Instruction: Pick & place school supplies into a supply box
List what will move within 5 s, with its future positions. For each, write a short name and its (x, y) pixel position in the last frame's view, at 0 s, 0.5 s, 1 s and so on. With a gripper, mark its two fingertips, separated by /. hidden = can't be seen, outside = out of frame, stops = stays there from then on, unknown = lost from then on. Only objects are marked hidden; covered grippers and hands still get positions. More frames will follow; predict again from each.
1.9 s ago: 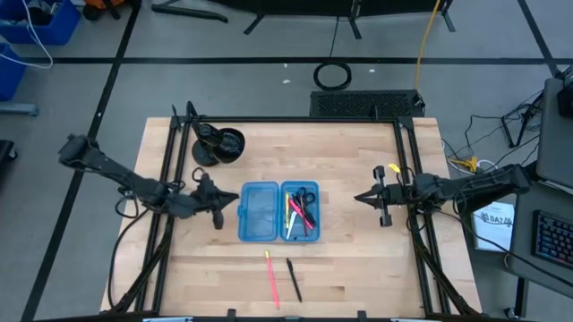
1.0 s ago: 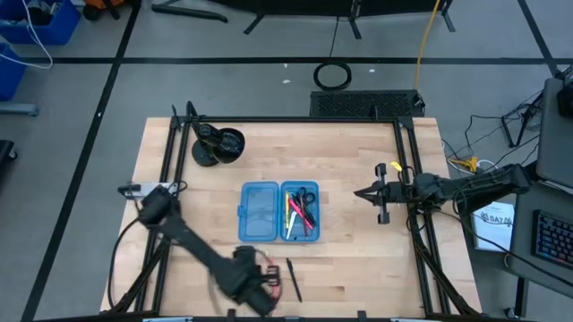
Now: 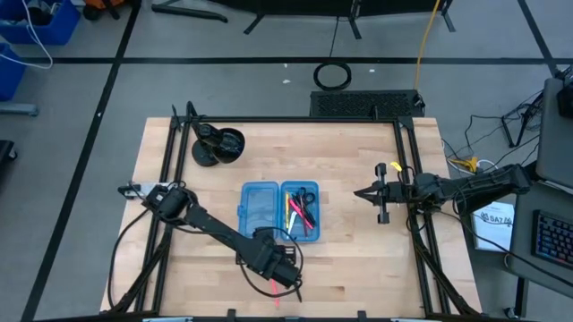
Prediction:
pink pencil: (272, 280) (272, 280) (272, 280) (269, 280) hidden (278, 219) (282, 217) (287, 215) stops
robot's left gripper: (261, 251)/(275, 251) (262, 253)/(272, 253) (267, 254)/(273, 255) (269, 254)/(270, 254) (270, 241)/(271, 241) (273, 208)/(273, 209) (291, 180)/(292, 181) (295, 185)/(295, 185) (291, 190)/(293, 190) stops

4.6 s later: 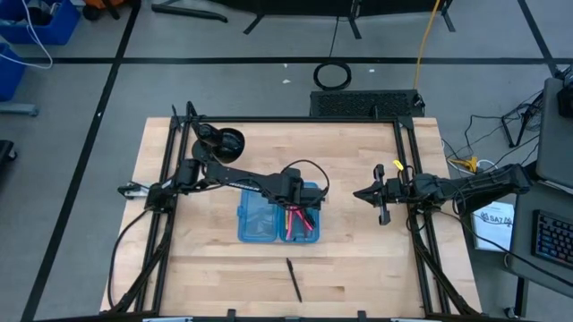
robot's left gripper: (290, 190)/(294, 191) (286, 189)/(293, 193) (257, 196)/(266, 203) (234, 208)/(237, 209) (245, 221)/(245, 222) (235, 210)/(235, 210) (242, 218)/(242, 218) (229, 209)/(229, 210) (222, 211)/(222, 211) stops
robot's right gripper: (353, 195)/(353, 195) (353, 196)/(353, 196) (353, 196)/(353, 196) (353, 196)/(353, 196) (353, 195)/(353, 195) (353, 191)/(353, 191) (356, 191)/(356, 191) (354, 190)/(354, 190) (353, 189)/(353, 189) (350, 174)/(350, 174) (310, 224)/(310, 224)

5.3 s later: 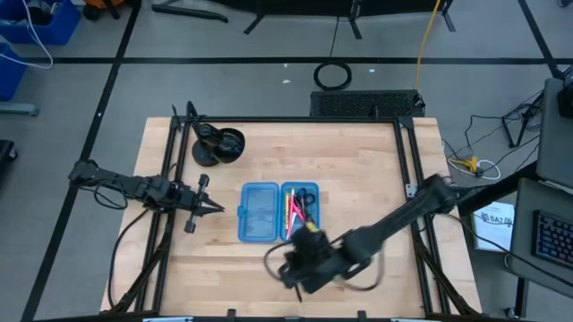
black pen: (294, 280) (294, 280) (294, 280) (296, 280) (304, 277) (301, 270) (297, 263) (296, 244) (297, 213) (292, 213) (295, 217)
robot's right gripper: (284, 255)/(284, 255) (286, 276)/(287, 274) (288, 272)/(298, 266) (290, 285)/(298, 279) (318, 276)/(326, 271) (320, 276)/(322, 275) (299, 267)/(300, 266) (284, 246)/(284, 245) (295, 221)/(296, 220) (288, 212)/(289, 211) (295, 210)/(296, 210)

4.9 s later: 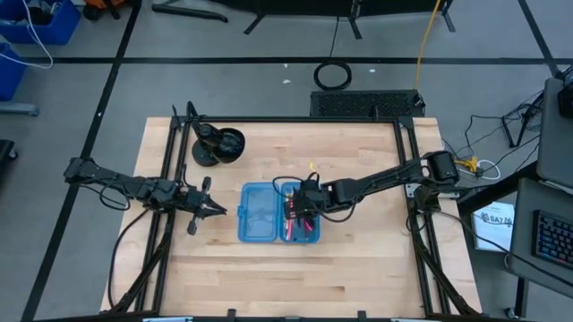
robot's left gripper: (227, 212)/(226, 213) (227, 211)/(226, 213) (227, 211)/(226, 213) (227, 211)/(226, 213) (228, 202)/(228, 204) (222, 193)/(222, 193) stops
robot's right gripper: (294, 212)/(295, 212) (299, 210)/(300, 210) (299, 211)/(302, 211) (296, 208)/(299, 207) (301, 202)/(301, 202) (341, 184)/(341, 184) (362, 185)/(362, 185) (367, 187)/(367, 187) (365, 191)/(365, 191) (360, 192)/(360, 192) (360, 192)/(360, 192)

